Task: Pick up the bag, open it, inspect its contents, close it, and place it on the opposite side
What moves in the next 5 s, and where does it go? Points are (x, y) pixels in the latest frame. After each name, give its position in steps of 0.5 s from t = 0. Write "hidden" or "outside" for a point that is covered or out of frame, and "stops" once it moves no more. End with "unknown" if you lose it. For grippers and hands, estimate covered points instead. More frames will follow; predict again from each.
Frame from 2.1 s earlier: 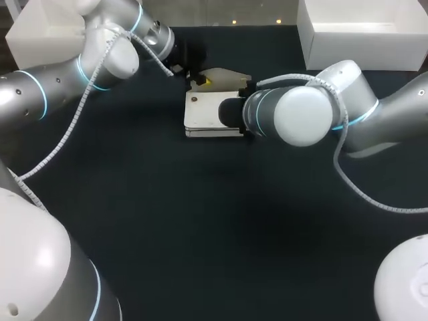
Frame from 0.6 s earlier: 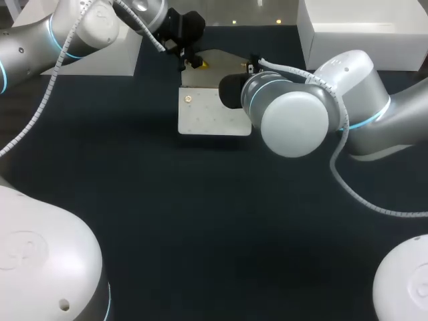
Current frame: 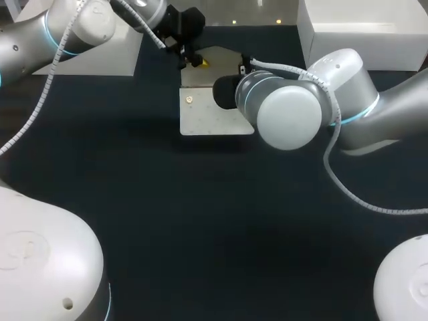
robot's right gripper: (241, 79) (236, 79) (236, 80) (236, 83) (235, 90) (239, 83) (238, 80) (238, 89) (237, 88) (235, 92) (235, 98)

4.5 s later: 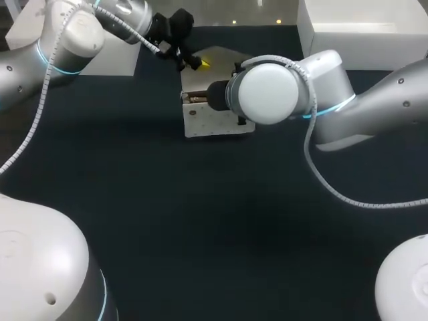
white handbag: (217, 94) (218, 94) (219, 94) (220, 94) (221, 94) (221, 94) (221, 95) (221, 95) (221, 97) (220, 99) (219, 103)
robot's left gripper: (204, 63) (202, 66) (203, 67) (205, 66) (207, 67) (207, 67) (207, 67) (208, 66) (208, 66) (208, 67) (207, 75)
robot's right gripper: (235, 92) (235, 98) (236, 100) (236, 102) (237, 102) (237, 100) (237, 99) (238, 87) (242, 77) (242, 81) (244, 94)

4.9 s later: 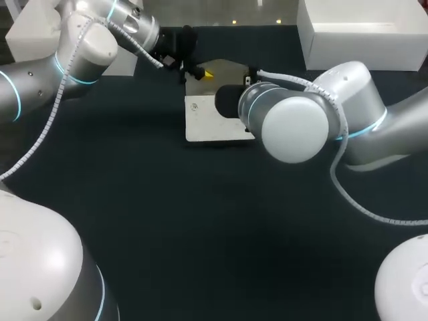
white handbag: (219, 102) (218, 105) (217, 108) (215, 111) (214, 116) (213, 118) (212, 119) stops
robot's left gripper: (208, 73) (207, 81) (207, 83) (207, 85) (207, 92) (206, 94) (206, 95) (206, 95) (205, 96) (204, 101) (202, 95)
robot's right gripper: (244, 91) (244, 104) (245, 102) (240, 122) (236, 133) stops

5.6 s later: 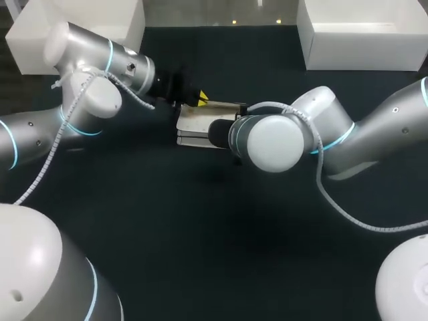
robot's left gripper: (203, 99) (200, 113) (199, 116) (199, 117) (199, 118) (200, 118) (200, 115) (201, 117) (201, 118) (203, 116) (201, 113)

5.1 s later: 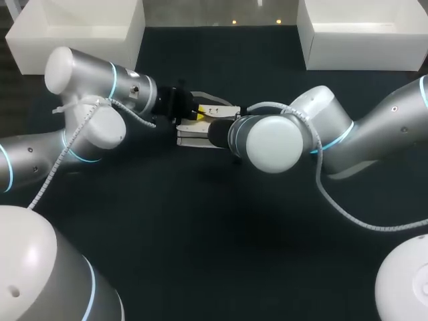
robot's left gripper: (201, 112) (201, 112) (201, 113) (200, 110) (194, 108) (182, 104) (176, 104) (176, 102) (179, 94) (175, 88) (173, 89)
robot's right gripper: (234, 131) (234, 131) (235, 131) (234, 132) (237, 123) (242, 109) (244, 101) (245, 98) (251, 89) (260, 79) (263, 81)

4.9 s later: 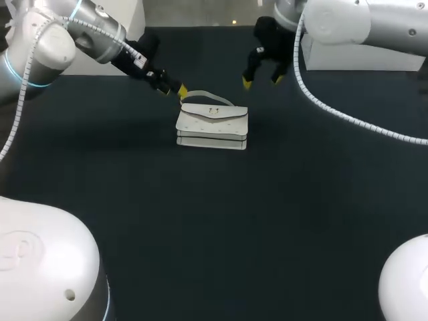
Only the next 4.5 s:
robot's left gripper: (173, 89) (172, 91) (169, 96) (172, 103) (174, 108) (178, 109) (182, 110) stops
robot's right gripper: (263, 81) (264, 81) (261, 86) (257, 102) (253, 114) (247, 114) (244, 115) (242, 119) stops

